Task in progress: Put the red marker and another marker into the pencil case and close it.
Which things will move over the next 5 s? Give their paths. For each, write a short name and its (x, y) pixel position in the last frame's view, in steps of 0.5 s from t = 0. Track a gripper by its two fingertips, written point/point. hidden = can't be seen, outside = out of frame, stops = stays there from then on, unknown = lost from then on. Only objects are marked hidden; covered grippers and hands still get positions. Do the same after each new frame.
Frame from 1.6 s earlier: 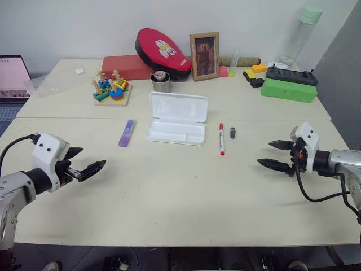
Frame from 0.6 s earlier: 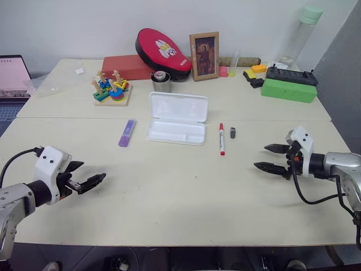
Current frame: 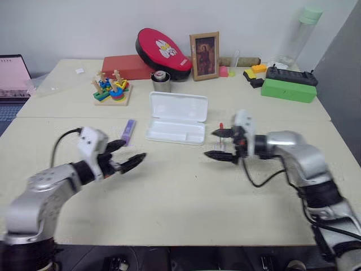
white plastic pencil case: (177, 119) (177, 119) (178, 120) (174, 127) (168, 158) stops
red and white marker: (222, 139) (222, 139) (222, 139) (222, 139) (222, 139) (222, 139) (222, 139) (222, 139) (216, 139) (207, 115) (190, 115)
left gripper: (126, 142)/(146, 154) (135, 136)/(154, 149) (144, 130)/(163, 144) (146, 129)/(165, 144) (139, 142)/(157, 158) (147, 140)/(164, 158) (173, 142)/(188, 163) (186, 138)/(200, 160) (187, 135)/(202, 157) (173, 136)/(189, 156) (149, 146)/(166, 165)
right gripper: (212, 133)/(204, 154) (201, 137)/(196, 151) (191, 140)/(188, 148) (184, 151)/(182, 155) (186, 181)/(185, 186) (187, 173)/(187, 184) (207, 144)/(201, 167) (227, 138)/(213, 151) (224, 144)/(216, 151) (219, 123)/(213, 128) (204, 121)/(200, 127)

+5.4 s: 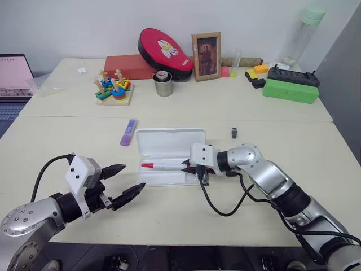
purple highlighter: (127, 133) (127, 133) (127, 133) (127, 133) (130, 132) (143, 126) (156, 120) (163, 165) (159, 177) (164, 178) (163, 178)
left gripper: (126, 166)/(146, 183) (123, 156)/(144, 172) (114, 141)/(136, 152) (116, 141)/(132, 144) (120, 138)/(135, 140) (132, 131)/(144, 136) (145, 123)/(153, 132) (152, 162)/(156, 175) (151, 172)/(153, 184) (156, 173)/(157, 186) (156, 170)/(158, 187)
right gripper: (182, 163)/(181, 170) (177, 155)/(177, 167) (176, 135)/(174, 161) (175, 99)/(167, 125) (180, 81)/(169, 109) (193, 89)/(185, 118) (206, 97)/(201, 128) (211, 119)/(210, 151) (206, 138)/(205, 169) stops

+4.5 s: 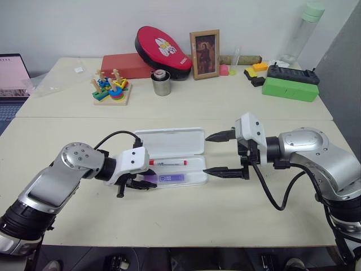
small dark grey eraser: hidden hidden hidden (232, 133) (232, 133) (231, 133) (230, 123) (195, 167) (195, 176) (194, 176) (193, 177)
left gripper: (156, 173)/(157, 186) (156, 170)/(158, 187) (157, 166)/(159, 188) (162, 156)/(166, 182) (184, 108)/(199, 132) (183, 107)/(199, 130) (182, 110)/(197, 133) (159, 138)/(166, 165) (159, 137)/(166, 164) (139, 134)/(153, 157) (120, 132)/(140, 149)
right gripper: (205, 139)/(203, 171) (205, 138)/(203, 169) (206, 137)/(202, 168) (213, 129)/(205, 155) (235, 125)/(225, 139) (233, 130)/(227, 135) (232, 120)/(228, 125) (197, 164)/(194, 170) (195, 170)/(193, 177) (189, 146)/(186, 153) (183, 123)/(180, 128)

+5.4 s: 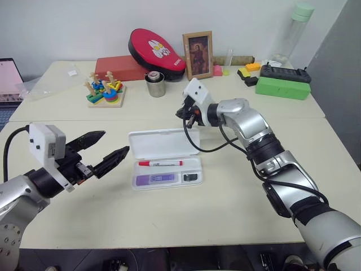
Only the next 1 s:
white plastic pencil case: (166, 159) (166, 166) (166, 174)
left gripper: (105, 132)/(129, 147) (117, 138)/(137, 157) (128, 145)/(144, 167)
right gripper: (179, 110)/(175, 115) (177, 138)/(174, 142) (175, 165)/(173, 169)

